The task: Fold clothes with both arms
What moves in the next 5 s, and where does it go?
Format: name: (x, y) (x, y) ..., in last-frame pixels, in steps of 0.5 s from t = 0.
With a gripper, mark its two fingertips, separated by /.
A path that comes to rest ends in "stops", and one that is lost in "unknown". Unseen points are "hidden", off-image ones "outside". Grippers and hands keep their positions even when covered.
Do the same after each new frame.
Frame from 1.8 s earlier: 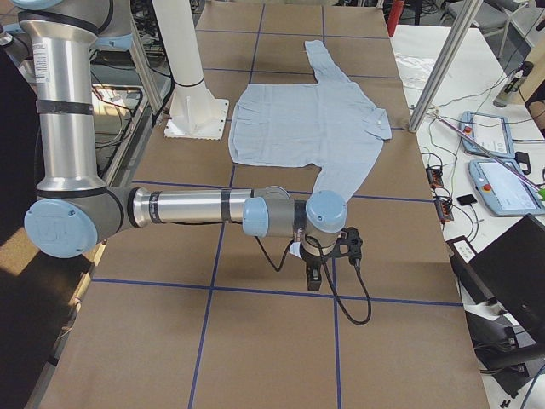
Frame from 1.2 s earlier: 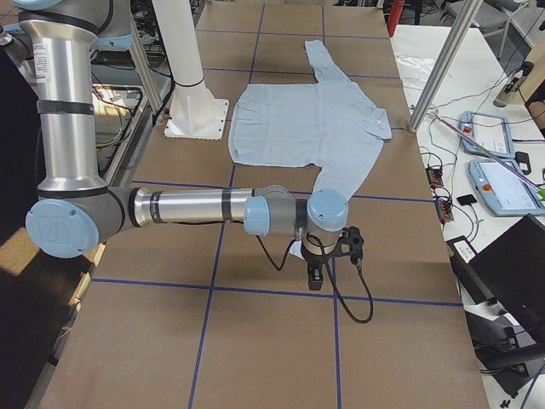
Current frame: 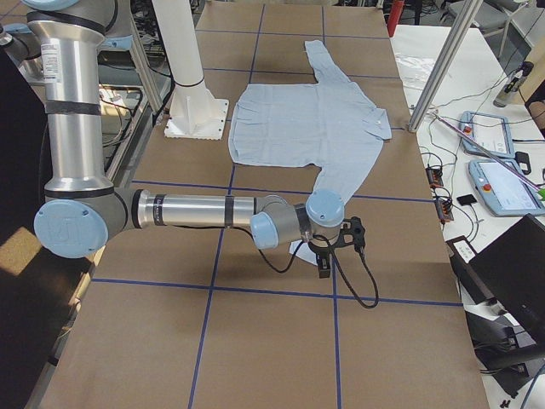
robot's right gripper: (318, 242)/(321, 270) (312, 239)/(318, 265) (319, 245)/(326, 269) (318, 247)/(326, 267) (319, 253)/(323, 264) (318, 253)/(322, 264) (317, 256)/(321, 267) (318, 258)/(321, 265) (320, 260)/(320, 261) (324, 246)/(324, 246) (339, 200)/(339, 200)

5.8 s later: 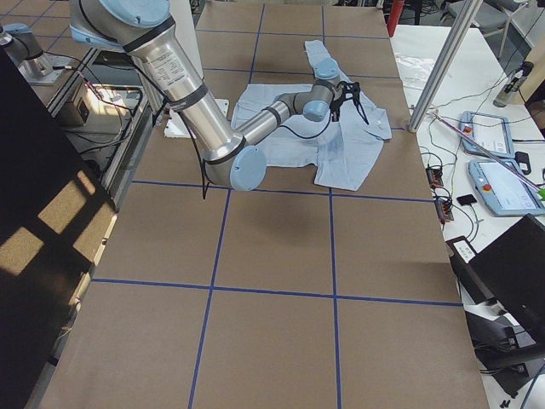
robot's left gripper: outside outside outside outside outside outside outside outside/(323, 3) (316, 15)/(319, 20) (316, 24)/(319, 30) (317, 35)/(319, 41)
robot's right gripper: (339, 121)/(339, 121) (336, 101)/(336, 101) (340, 84)/(340, 84) (342, 79)/(342, 80) (342, 78)/(342, 78) (342, 74)/(342, 77) (342, 66)/(342, 80) (340, 80)/(340, 98) (340, 93)/(341, 110) (338, 99)/(341, 116) (337, 100)/(340, 117)

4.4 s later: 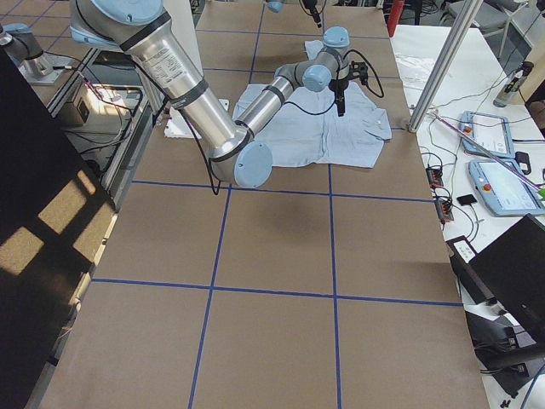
robot's left gripper: (316, 22)/(319, 28) (317, 34)/(319, 40) (316, 37)/(317, 43) (315, 38)/(316, 43) (315, 38)/(316, 43) (315, 39)/(316, 43) stops

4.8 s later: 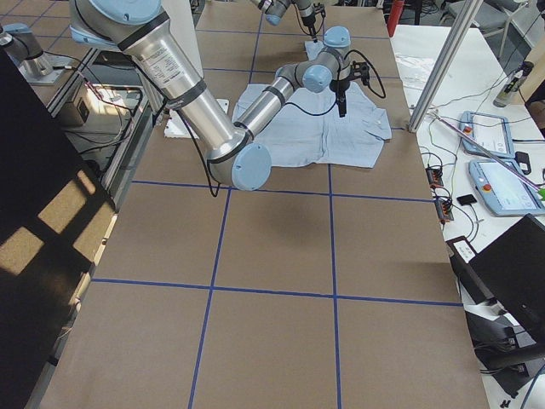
robot's left gripper: (315, 42)/(315, 44) (315, 43)/(315, 44) (314, 40)/(315, 45) (314, 40)/(315, 45) (314, 41)/(315, 45) (314, 42)/(315, 44) (315, 43)/(315, 43) (322, 43)/(322, 43) (338, 56)/(338, 56) (342, 85)/(343, 85) (338, 105)/(338, 105)
robot's right gripper: (339, 100)/(342, 116) (339, 100)/(342, 117) (339, 100)/(342, 117) (339, 100)/(342, 117) (339, 100)/(342, 117) (339, 100)/(342, 117) (339, 101)/(342, 118) (340, 107)/(342, 125) (341, 129)/(344, 147) (339, 157)/(344, 176) (338, 163)/(343, 183)

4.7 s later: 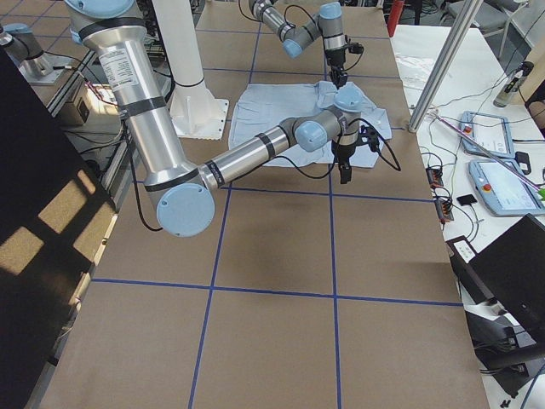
robot's left gripper: (341, 94)/(341, 94) (336, 109)/(336, 109) (332, 118)/(333, 118) (326, 121)/(332, 122) (313, 100)/(319, 101) (298, 71)/(303, 73) (292, 62)/(296, 65) stops
robot's right gripper: (338, 162)/(343, 182) (338, 163)/(344, 182) (339, 163)/(344, 182) (335, 162)/(341, 181) (317, 153)/(319, 172) (284, 147)/(283, 165) (256, 150)/(253, 166) (247, 153)/(245, 169) (243, 154)/(241, 167) (240, 158)/(239, 166) (240, 159)/(239, 166)

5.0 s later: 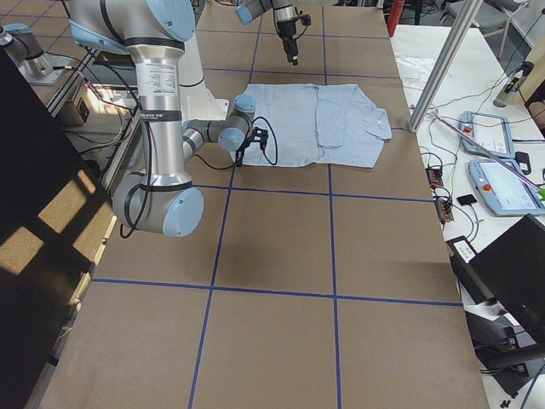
robot's left gripper: (291, 64)/(295, 67) (291, 64)/(295, 68) (291, 65)/(295, 68) (291, 65)/(295, 68) (285, 66)/(288, 71) (262, 73)/(265, 81) (251, 78)/(254, 86) (251, 81)/(253, 89) (252, 84)/(253, 90) stops
robot's right gripper: (240, 159)/(239, 166) (238, 158)/(237, 166) (237, 160)/(236, 166) (237, 162)/(237, 162) (239, 158)/(239, 158) (242, 151)/(242, 151) (244, 148)/(244, 148) stops

